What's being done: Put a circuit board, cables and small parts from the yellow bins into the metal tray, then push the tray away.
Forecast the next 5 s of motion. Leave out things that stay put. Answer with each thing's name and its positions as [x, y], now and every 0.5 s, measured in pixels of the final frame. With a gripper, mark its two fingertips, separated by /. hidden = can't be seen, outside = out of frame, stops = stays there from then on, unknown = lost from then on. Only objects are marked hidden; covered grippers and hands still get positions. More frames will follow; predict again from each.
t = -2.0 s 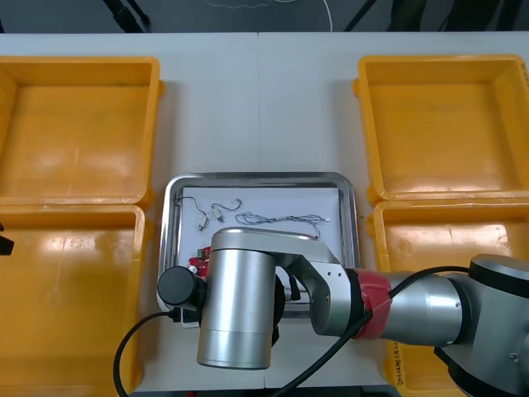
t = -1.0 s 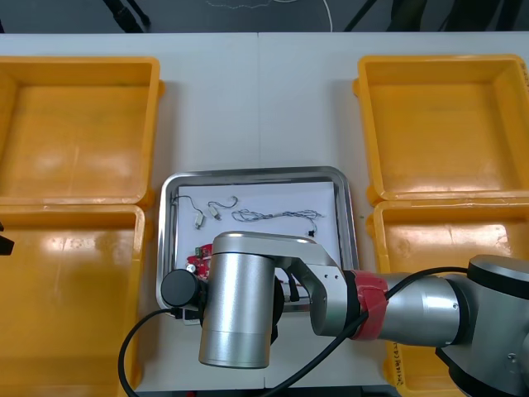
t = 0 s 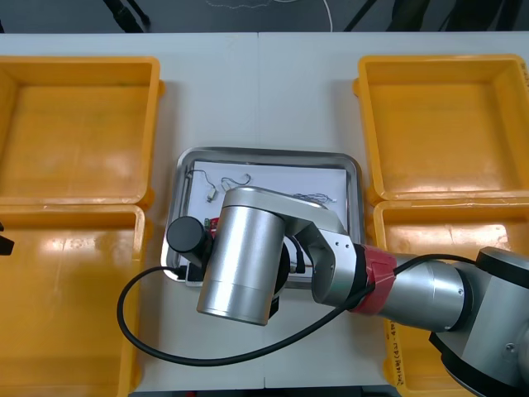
metal tray: [264, 217] [263, 202] [264, 185] [262, 170] [260, 149] [259, 129] [260, 112] [261, 96] [263, 86] stops
round red circuit board: [218, 239] [217, 224] [219, 206] [219, 193] [216, 174] [217, 156] [219, 138] [222, 120] [224, 109] [226, 105] [226, 105]
bundled gray cable: [291, 199] [288, 185] [290, 170] [287, 156] [281, 136] [279, 116] [280, 101] [281, 86] [284, 77] stops
red and yellow cable: [289, 252] [287, 237] [288, 220] [286, 204] [283, 182] [283, 160] [283, 144] [284, 127] [286, 116] stops
small connector with bent wire: [205, 185] [203, 172] [207, 154] [205, 143] [202, 126] [199, 110] [204, 94] [208, 78] [212, 67] [213, 63] [213, 63]
small connector with curled wire: [235, 184] [233, 170] [236, 154] [233, 141] [229, 124] [226, 107] [229, 91] [233, 76] [236, 65] [237, 61] [237, 61]
robot's right gripper: [258, 289]/[258, 279] [256, 270]/[256, 261] [254, 251]/[255, 244] [255, 236]/[255, 228] [254, 213]/[254, 206] [255, 190]/[255, 183] [259, 168]/[259, 161] [258, 150]/[258, 144] [257, 138]/[257, 132] [259, 136]/[259, 130] [260, 145]/[260, 121]

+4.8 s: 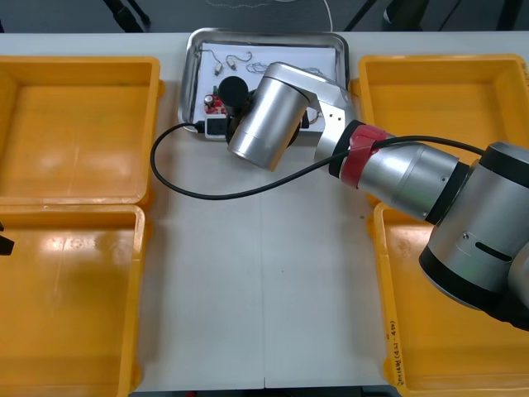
robot's right gripper: [259, 140]/[260, 126] [260, 145]/[259, 121] [262, 142]/[263, 116] [274, 154]/[281, 128] [281, 178]/[298, 156] [332, 194]/[356, 179] [396, 215]/[424, 206] [430, 233]/[460, 227] [434, 236]/[465, 233] [427, 236]/[457, 234] [427, 236]/[457, 234]

